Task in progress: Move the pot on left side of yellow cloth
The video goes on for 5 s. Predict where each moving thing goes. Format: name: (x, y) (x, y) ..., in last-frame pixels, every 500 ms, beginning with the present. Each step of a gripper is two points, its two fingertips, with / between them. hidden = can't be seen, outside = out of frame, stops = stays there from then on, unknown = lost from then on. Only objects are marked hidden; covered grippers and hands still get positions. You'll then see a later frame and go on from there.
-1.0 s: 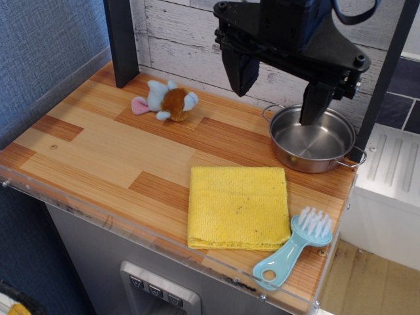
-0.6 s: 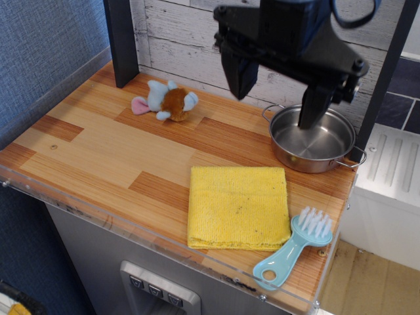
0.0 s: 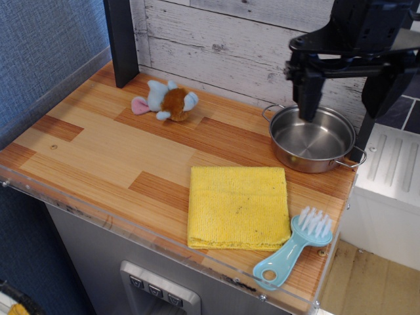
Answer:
small steel pot: (313, 138) (313, 138) (313, 138) (313, 138) (313, 138) (313, 138) (313, 137) (322, 113) (326, 80) (255, 71) (176, 67)
black robot gripper: (307, 121)/(373, 117) (285, 130)/(339, 113) (259, 140)/(307, 119) (246, 146)/(288, 125) (257, 156)/(297, 138) (268, 165)/(296, 153) (276, 162)/(289, 154) (279, 129)/(294, 120) (268, 95)/(285, 87) (195, 95)/(212, 86) (119, 93)/(136, 85)

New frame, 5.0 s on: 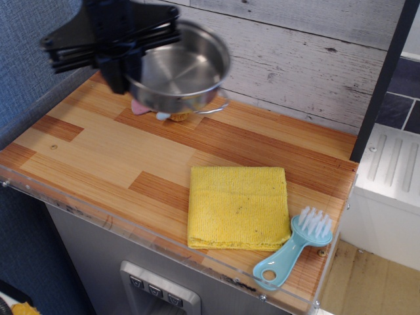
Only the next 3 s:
small steel pot: (176, 67) (134, 102) (111, 130) (105, 149) (114, 156) stops
black robot gripper: (119, 93)/(136, 85) (81, 125)/(96, 118) (64, 153)/(78, 145) (63, 173)/(75, 166) (70, 182)/(85, 173) (59, 165)/(96, 155) (49, 135)/(105, 124)

